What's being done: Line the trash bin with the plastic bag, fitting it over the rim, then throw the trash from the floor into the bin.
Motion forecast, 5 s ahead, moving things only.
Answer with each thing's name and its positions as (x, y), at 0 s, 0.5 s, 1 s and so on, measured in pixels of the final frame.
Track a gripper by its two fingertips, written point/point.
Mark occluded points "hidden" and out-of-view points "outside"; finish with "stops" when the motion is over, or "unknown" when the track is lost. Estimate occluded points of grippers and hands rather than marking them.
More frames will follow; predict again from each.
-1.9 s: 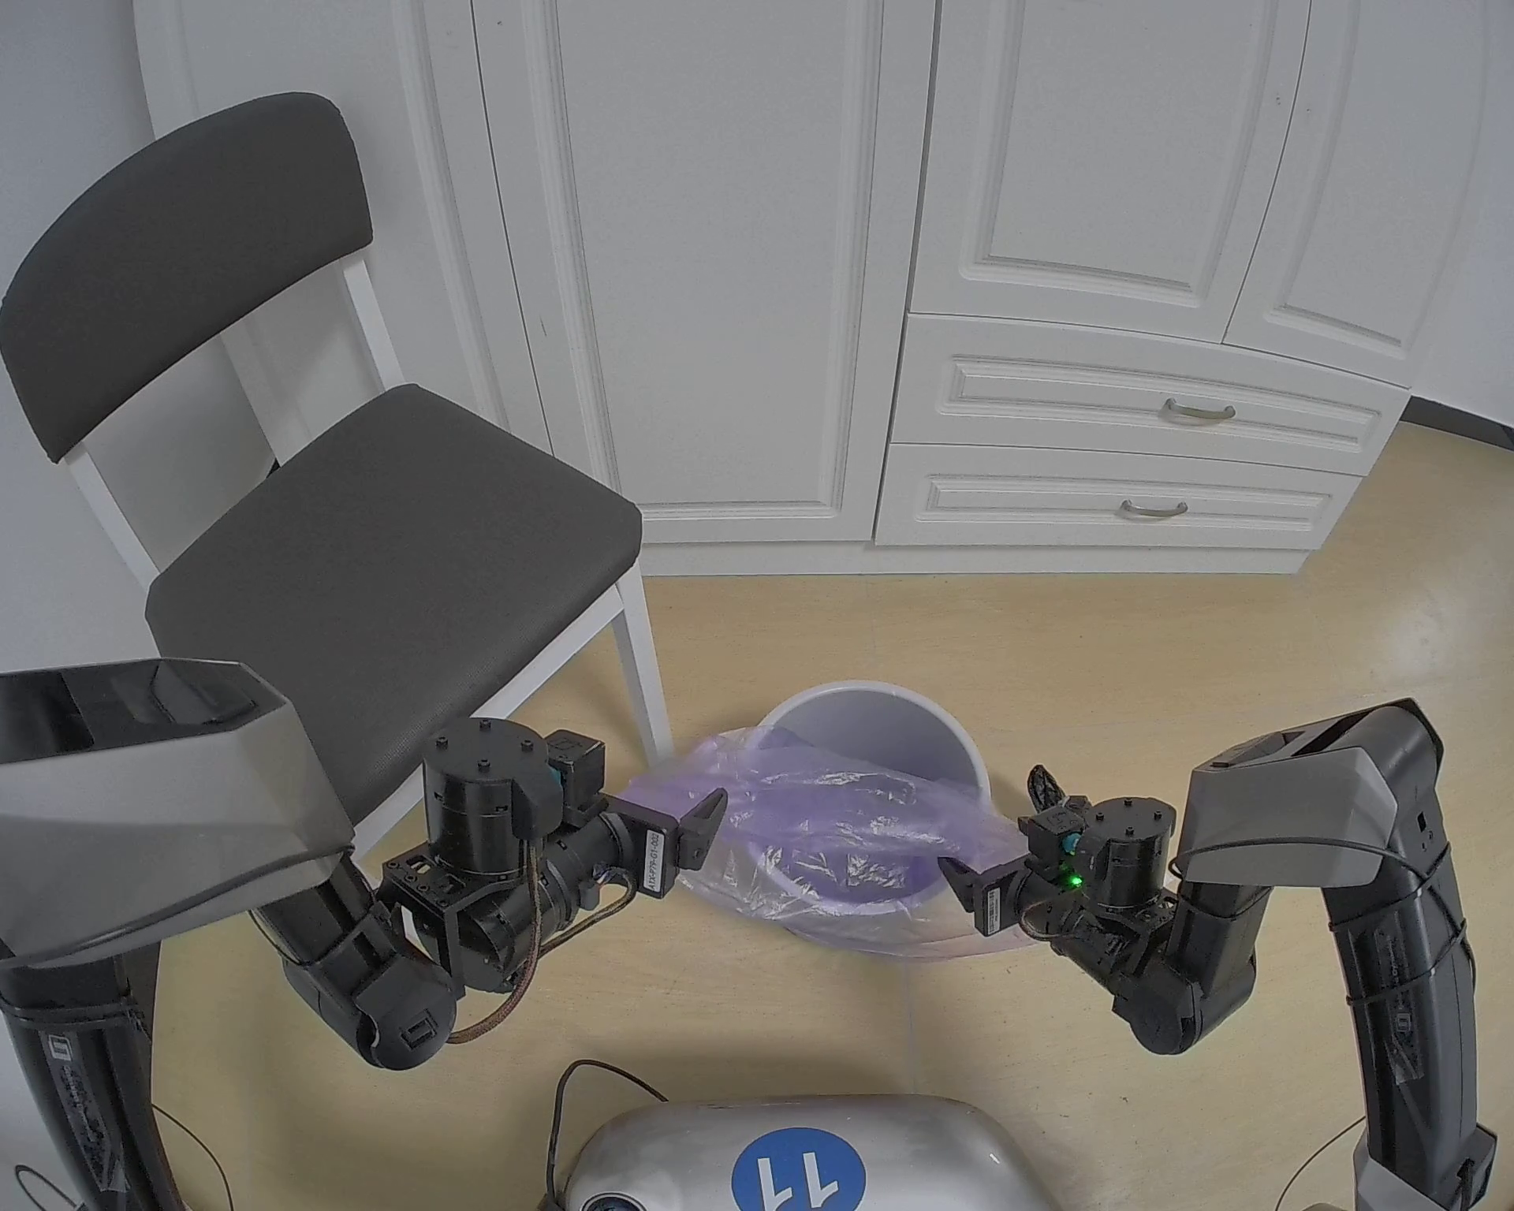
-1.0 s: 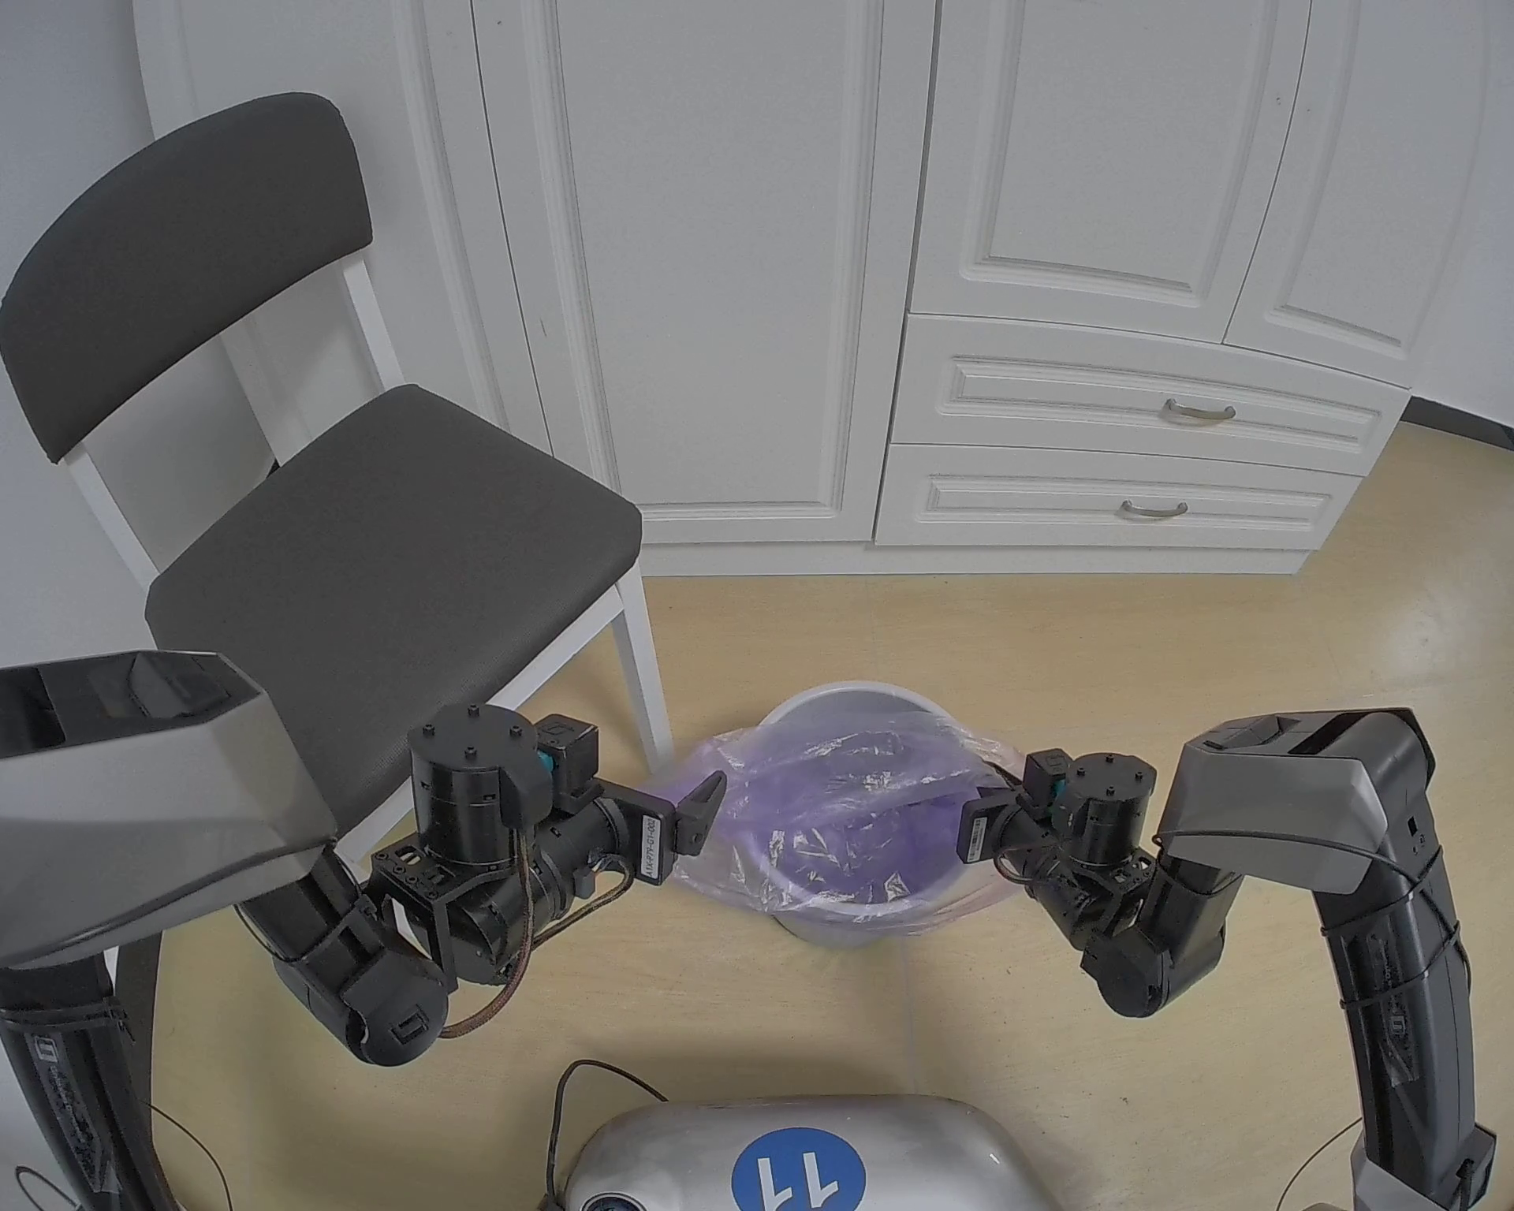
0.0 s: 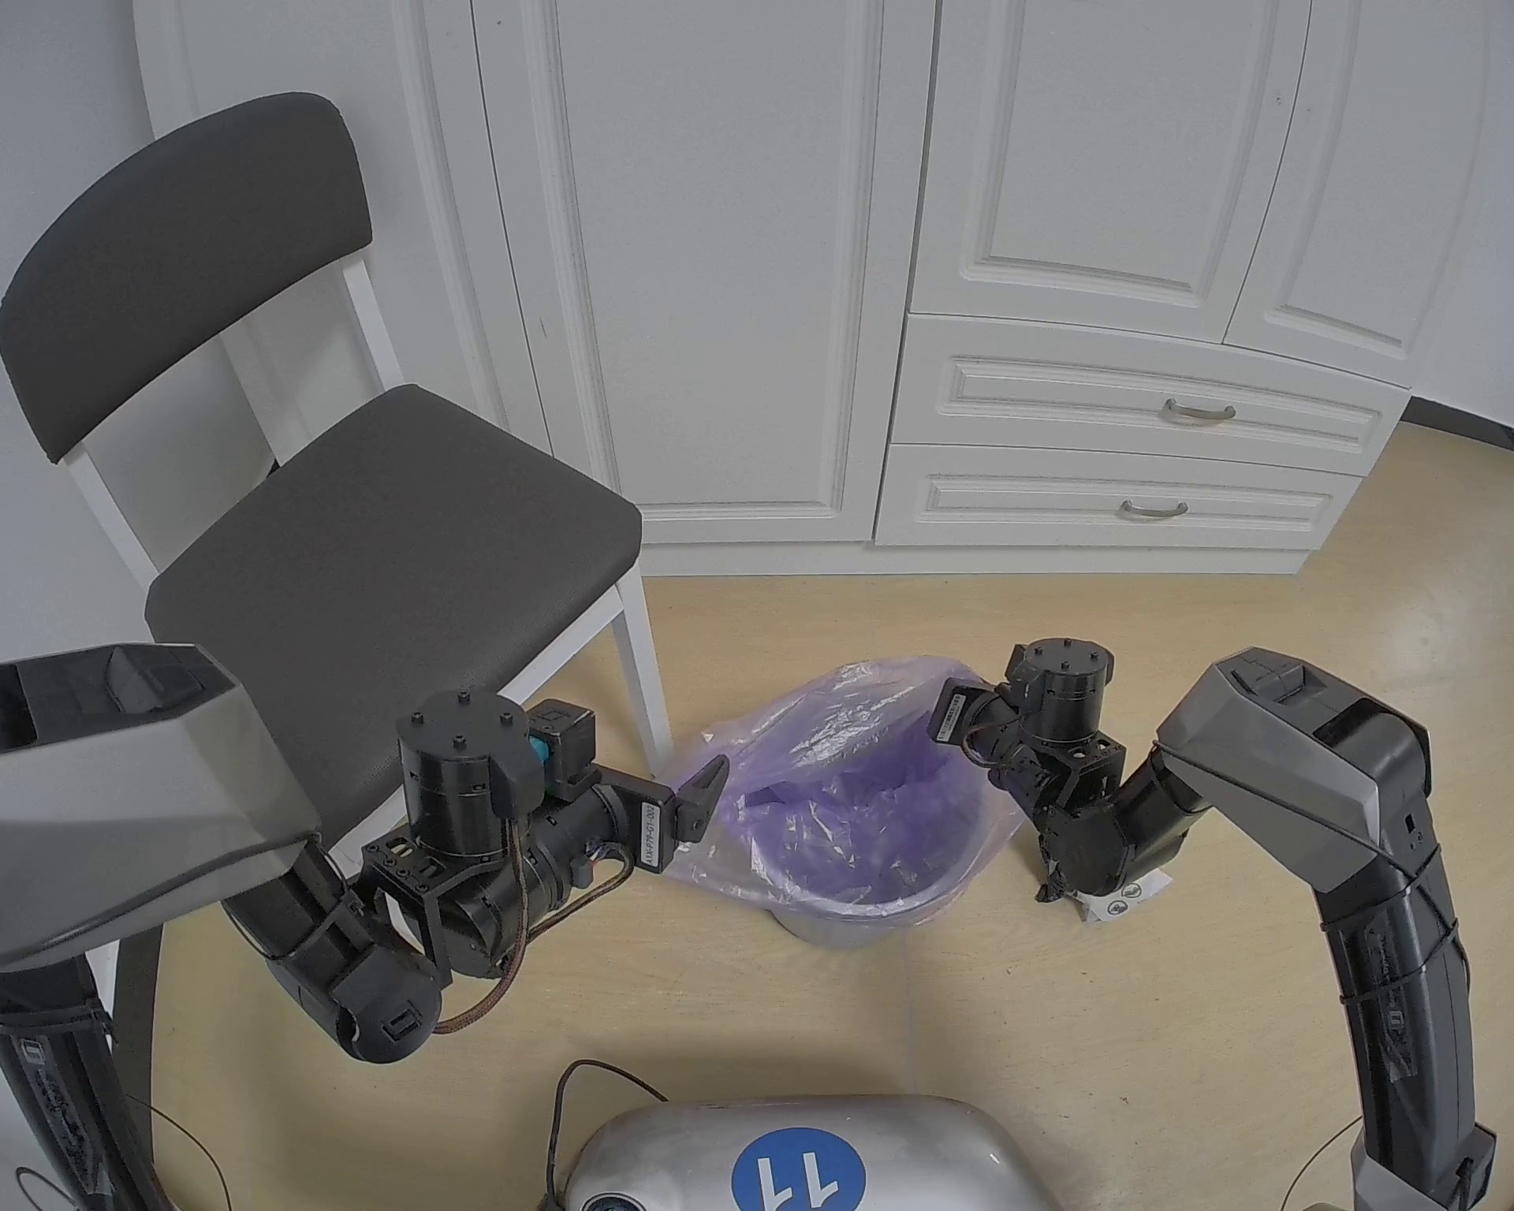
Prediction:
robot's left gripper: (592, 730)/(720, 768) (595, 733)/(722, 771) (596, 742)/(722, 780) (595, 743)/(721, 781) (595, 740)/(723, 781) (592, 821)/(721, 855) (617, 779)/(757, 790) (693, 712)/(831, 719) (700, 738)/(821, 739) (684, 776)/(798, 788) (650, 727)/(759, 722)
robot's right gripper: (957, 677)/(961, 678) (957, 647)/(961, 648) (929, 635)/(978, 660) (913, 663)/(998, 694) (911, 665)/(1005, 682) (945, 753)/(1050, 753) (957, 744)/(1065, 738) (960, 694)/(1065, 696) (962, 700)/(1059, 706) (968, 700)/(1054, 723) (966, 694)/(1049, 721)

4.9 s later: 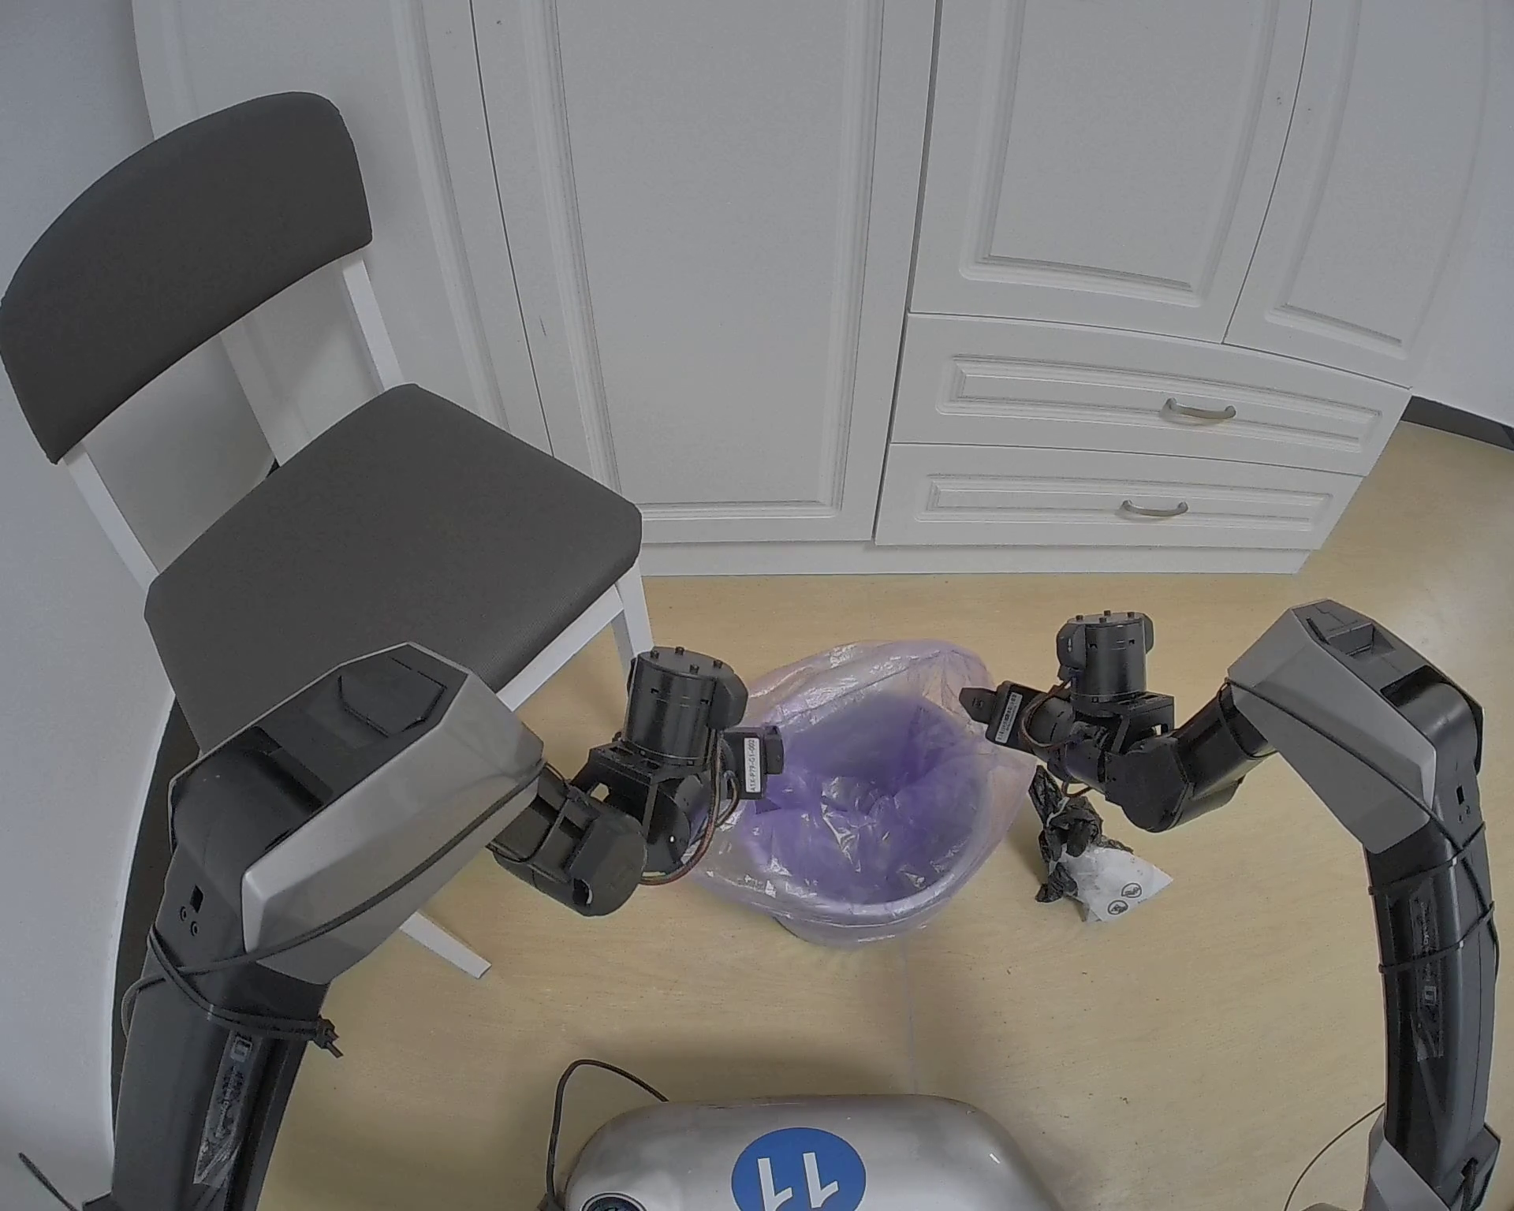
robot's left gripper: (657, 736)/(768, 736) (629, 711)/(731, 694) (634, 721)/(731, 702) (622, 753)/(715, 728) (616, 748)/(710, 721) (596, 741)/(695, 719) (593, 746)/(693, 725) (595, 739)/(698, 718) (600, 744)/(709, 725) (607, 724)/(725, 705) (613, 685)/(741, 666)
robot's right gripper: (967, 697)/(1051, 721) (967, 666)/(1043, 706) (958, 668)/(1031, 711) (960, 690)/(1032, 731) (968, 686)/(1040, 729) (972, 686)/(1044, 731) (971, 707)/(1043, 749) (980, 716)/(1052, 758) (1002, 707)/(1079, 747) (1067, 678)/(1148, 725) (1120, 661)/(1200, 708)

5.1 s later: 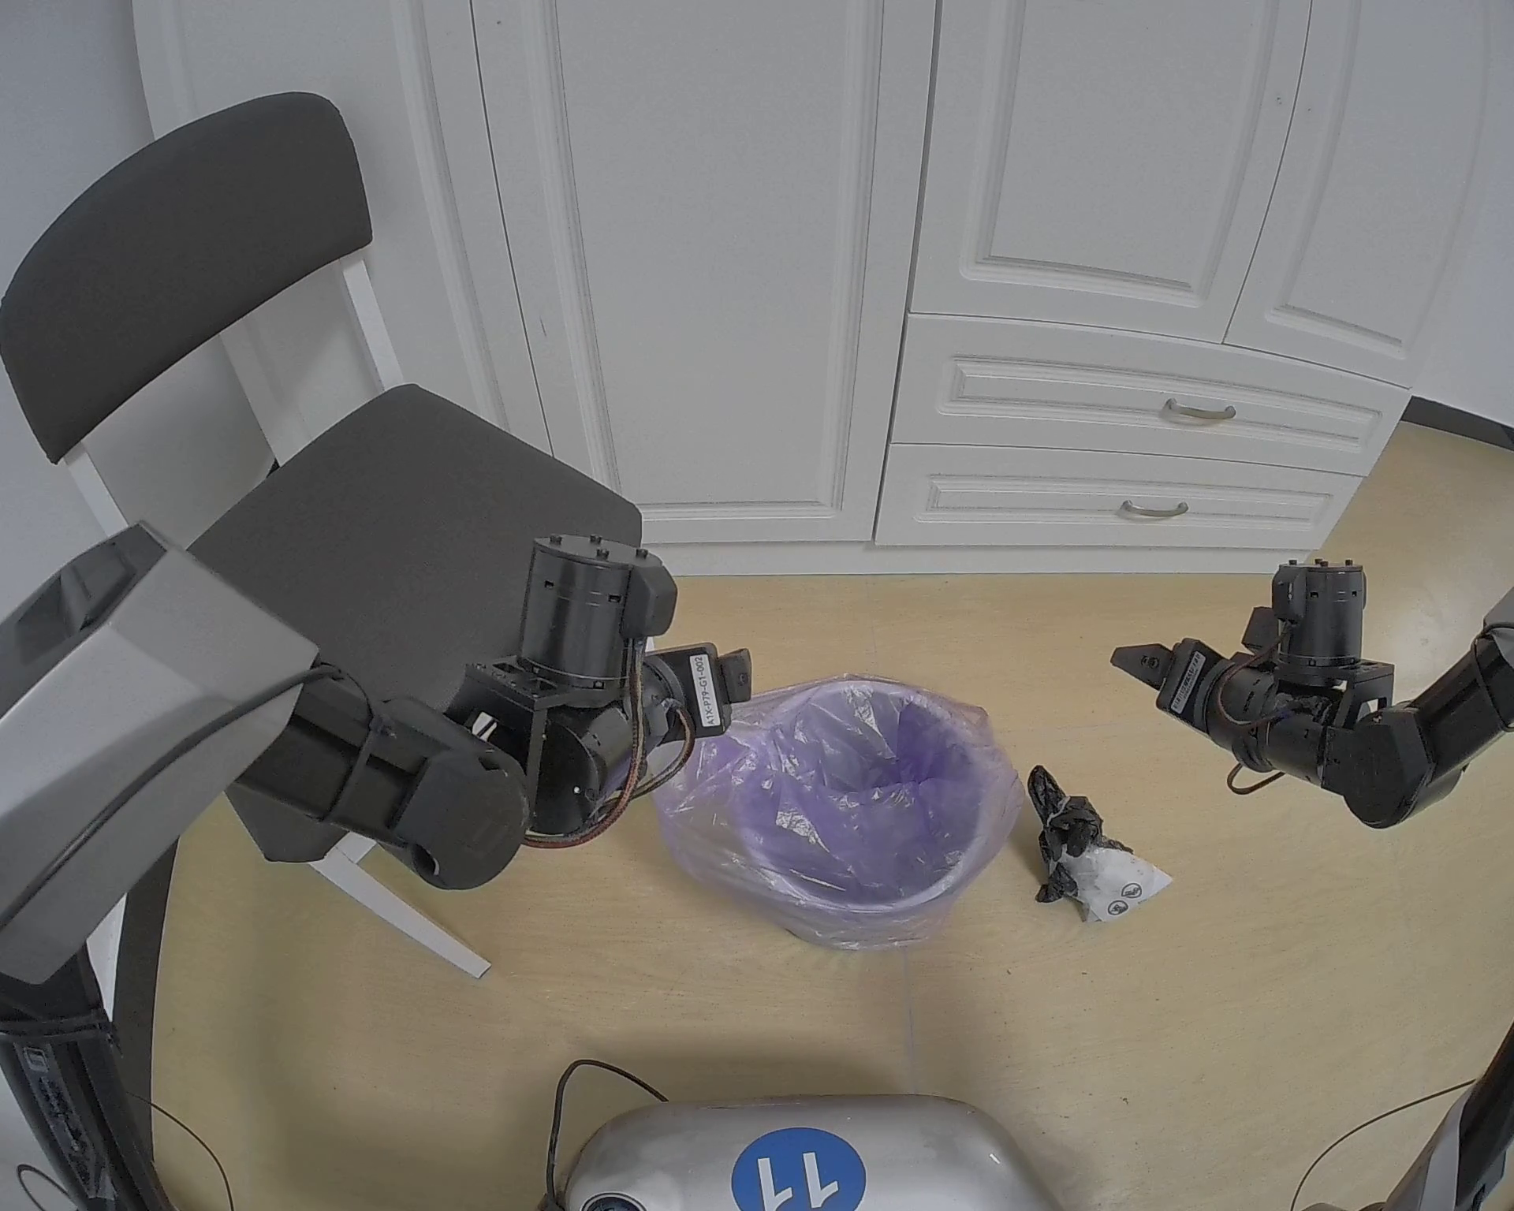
robot's left gripper: (609, 682)/(738, 664) (590, 664)/(719, 649) (591, 674)/(716, 662) (598, 690)/(723, 680) (582, 746)/(702, 748) (648, 741)/(766, 742) (692, 738)/(801, 765) (656, 847)/(759, 884) (648, 821)/(756, 848) (633, 842)/(743, 866) (635, 871)/(739, 895)
robot's right gripper: (1121, 661)/(1200, 708) (1125, 669)/(1205, 711) (1127, 672)/(1208, 710) (1125, 668)/(1208, 705) (1078, 731)/(1164, 759) (1048, 790)/(1132, 815) (1053, 807)/(1135, 831) (1055, 816)/(1136, 840) (1053, 822)/(1133, 846) (1049, 830)/(1130, 853) (1041, 826)/(1122, 848)

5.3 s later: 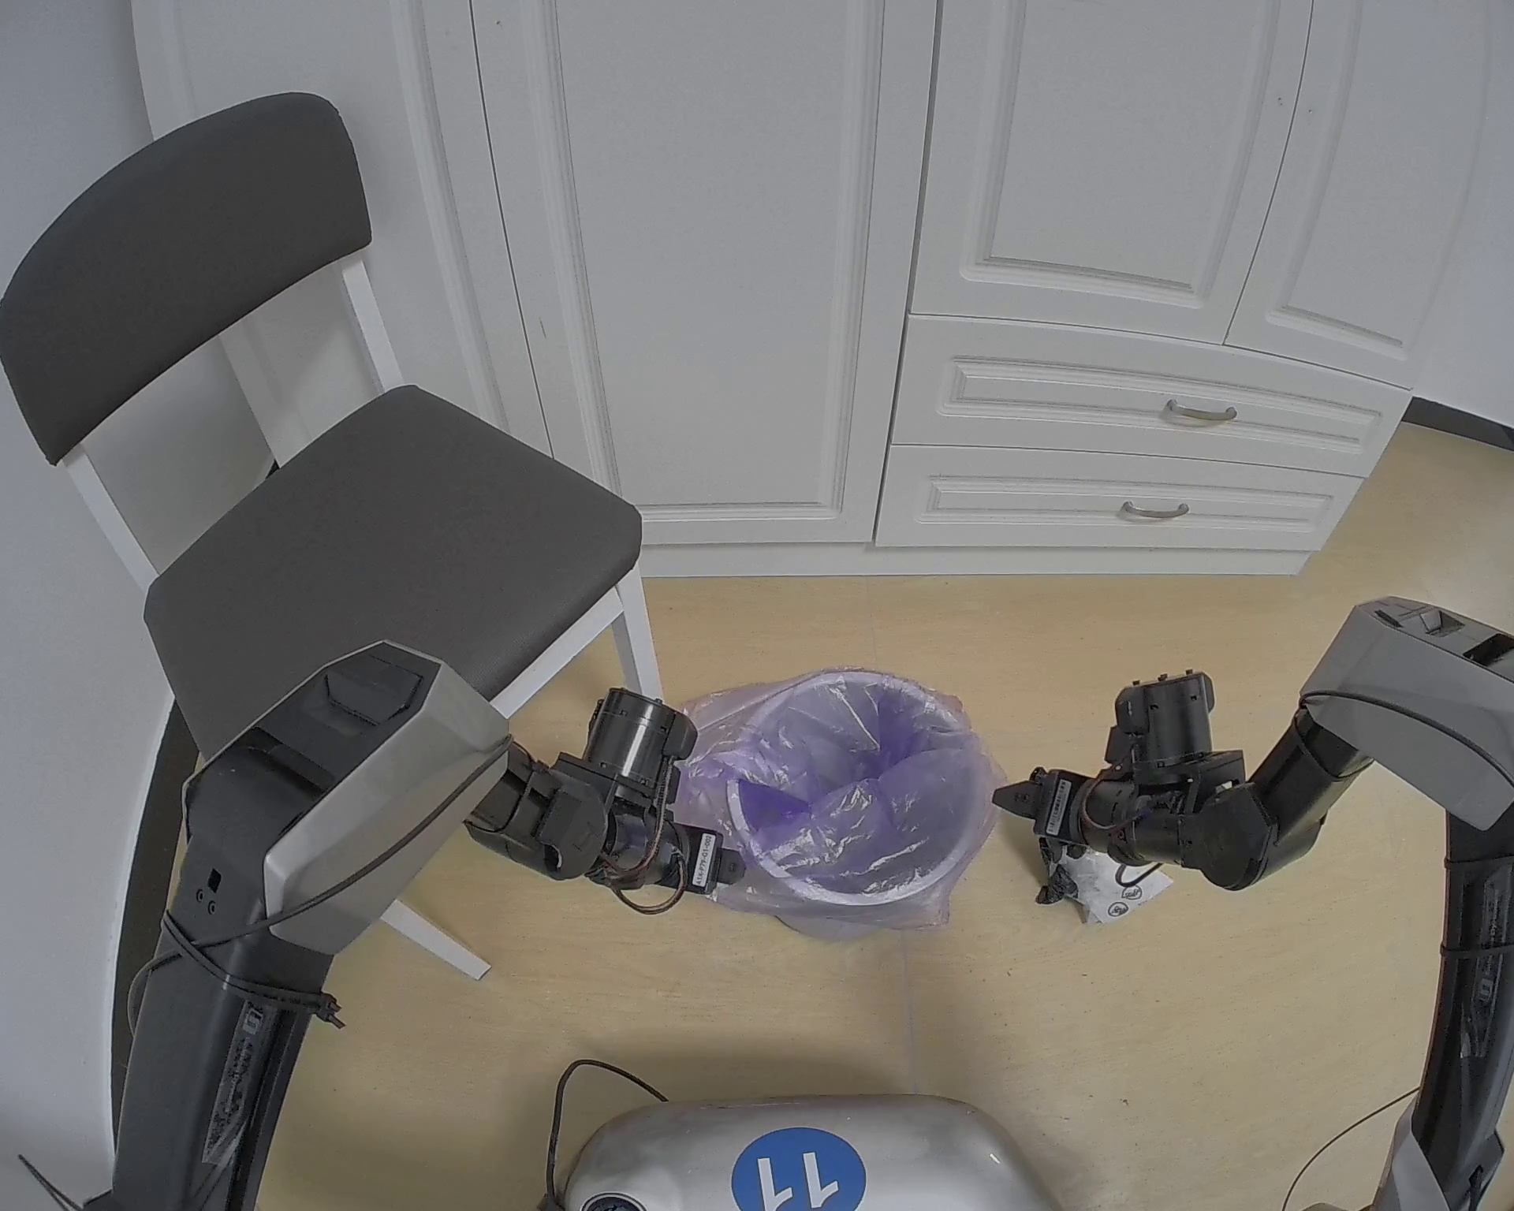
robot's left gripper: (640, 855)/(738, 875) (644, 862)/(738, 882) (654, 856)/(751, 875) (649, 864)/(747, 884) (646, 868)/(744, 888) (644, 865)/(742, 886) (644, 864)/(742, 884) (632, 835)/(731, 852) (639, 784)/(740, 794) (604, 825)/(702, 860) (660, 755)/(763, 767)
robot's right gripper: (1002, 799)/(1088, 819) (950, 749)/(1044, 770) (907, 738)/(1006, 758) (938, 817)/(1039, 824) (974, 862)/(1075, 864) (980, 848)/(1082, 857) (986, 880)/(1086, 888) (988, 874)/(1083, 877) (981, 857)/(1074, 859) stops

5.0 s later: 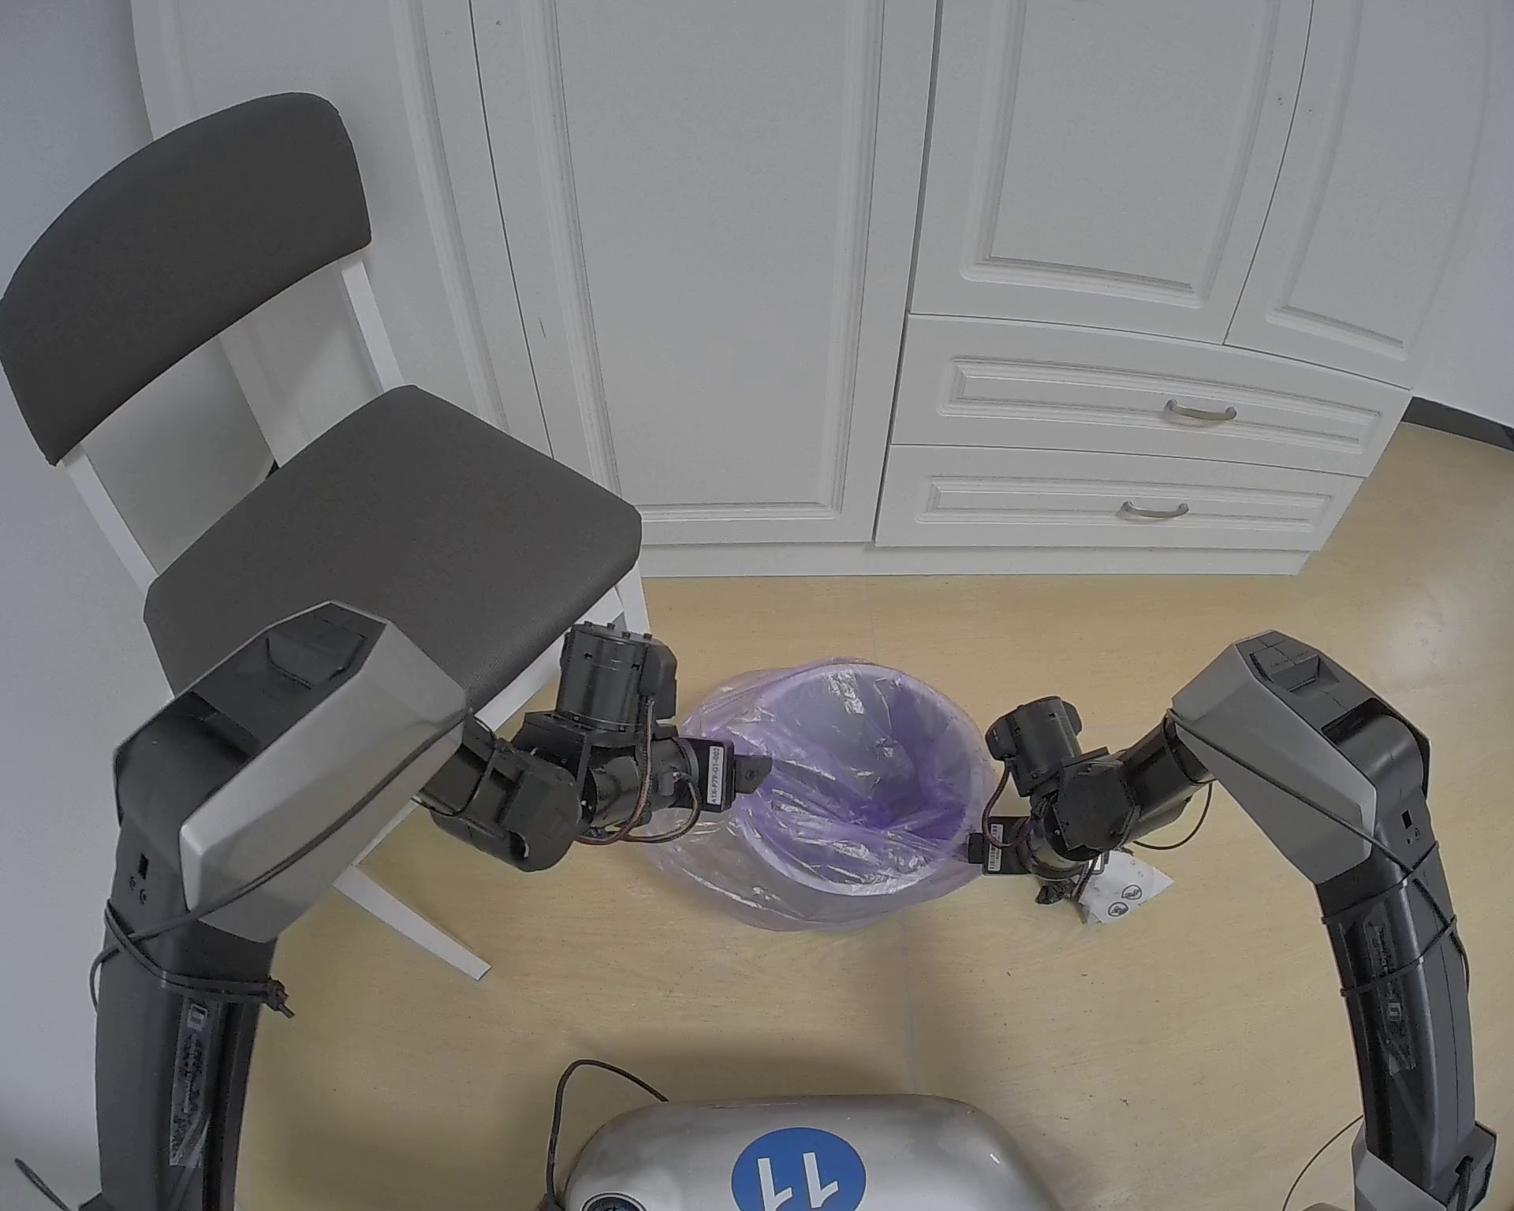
white round trash bin: (854, 795) (842, 793) (830, 791) (821, 790) (820, 790) (818, 791) (819, 787) (824, 784) stops
robot's left gripper: (660, 755)/(763, 767) (626, 786)/(723, 794) (626, 805)/(721, 814) (625, 814)/(718, 823) (625, 820)/(718, 830) (615, 815)/(711, 826) (606, 803)/(705, 820) (612, 795)/(713, 813) (614, 821)/(714, 845) (627, 781)/(729, 802) (636, 748)/(737, 762)
robot's right gripper: (981, 858)/(1074, 858) (983, 856)/(1075, 857) (981, 856)/(1074, 856) (981, 854)/(1073, 856) (980, 858)/(1073, 859) (998, 861)/(1091, 858) (1001, 841)/(1096, 835) (980, 808)/(1072, 812) (939, 778)/(1032, 800) (875, 772)/(969, 803) (850, 845)/(951, 861)

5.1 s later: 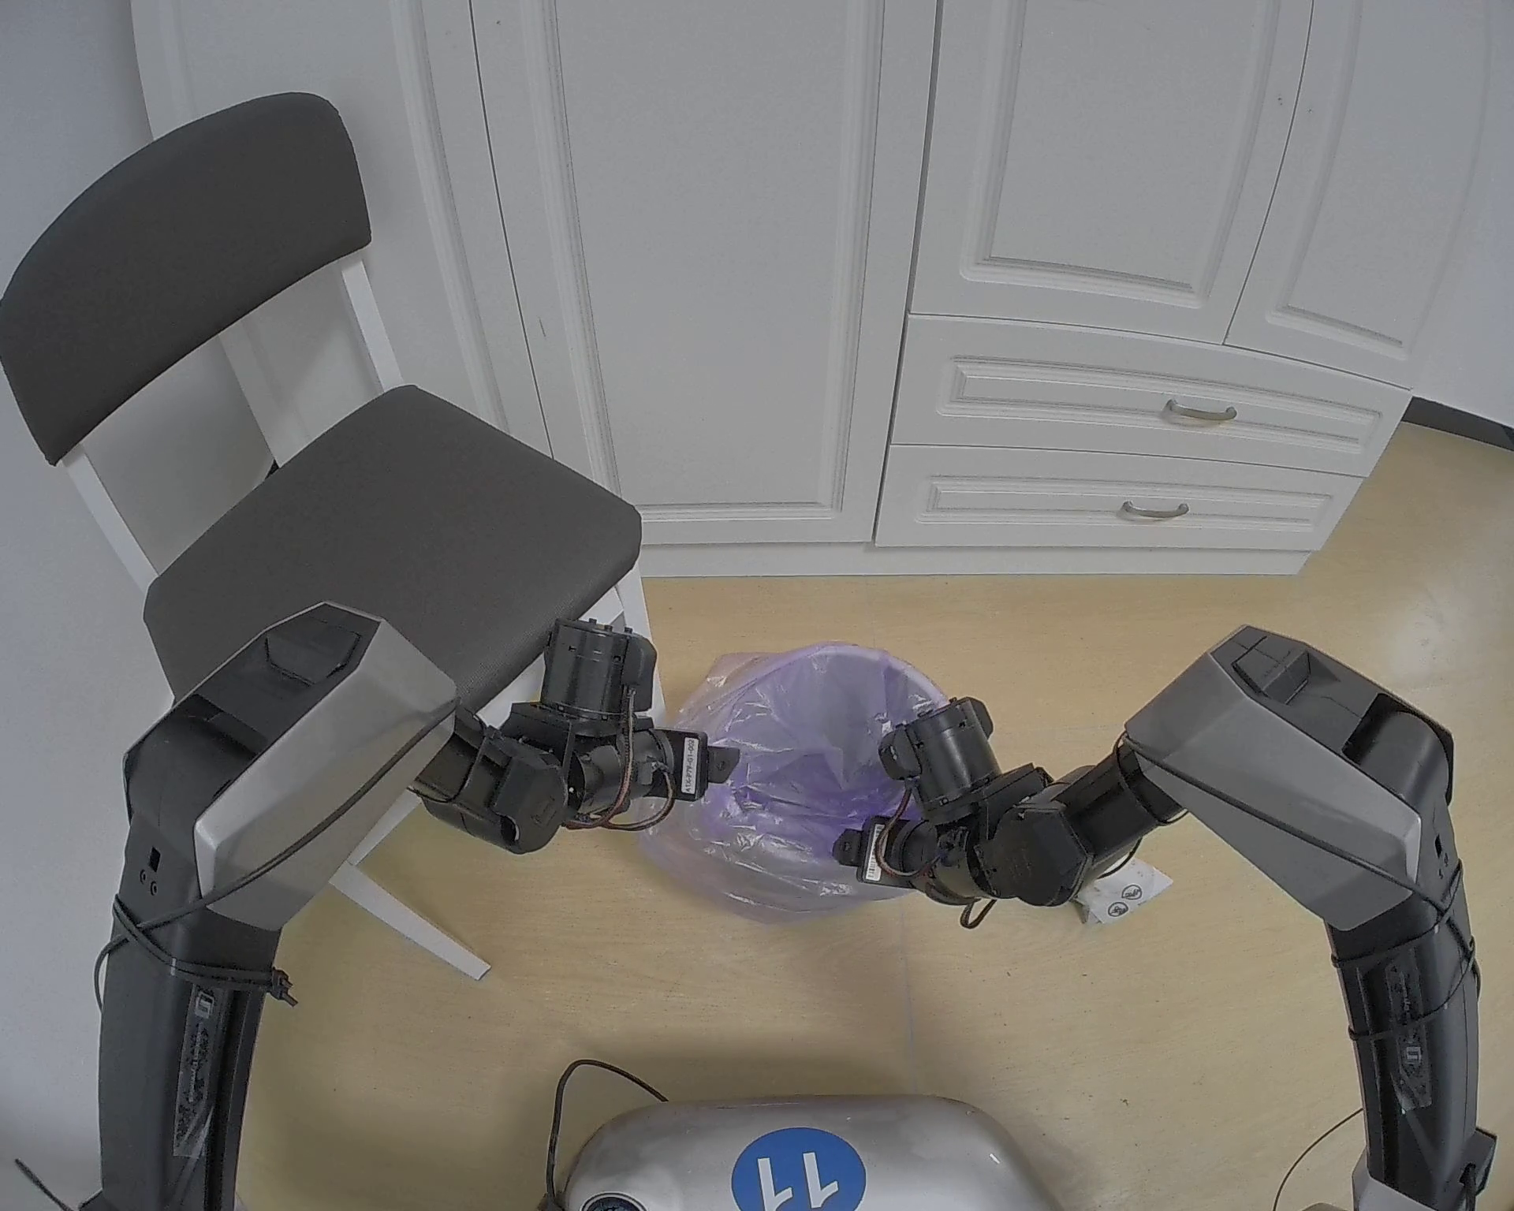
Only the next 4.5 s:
purple plastic bag: (804, 783) (802, 783) (804, 783) (801, 781) (801, 780) (809, 782) (830, 789) (853, 795) stops
white round trash bin: (830, 778) (833, 778) (833, 780) (831, 779) (830, 778) (833, 778) (841, 778) (853, 778) (863, 781) (864, 786)
robot's left gripper: (630, 746)/(730, 758) (599, 727)/(695, 728) (581, 742)/(676, 739) (567, 735)/(665, 734) (590, 709)/(700, 717) (574, 751)/(674, 771) (590, 769)/(684, 781) (632, 798)/(726, 811) (671, 818)/(765, 836) (632, 841)/(728, 866)
robot's right gripper: (843, 853)/(946, 867) (834, 913)/(943, 909) (840, 928)/(950, 920) (842, 920)/(952, 913) (846, 909)/(957, 903) (879, 871)/(987, 871) (951, 785)/(1048, 800) (987, 771)/(1078, 790) (997, 771)/(1086, 790) (1001, 770)/(1091, 788)

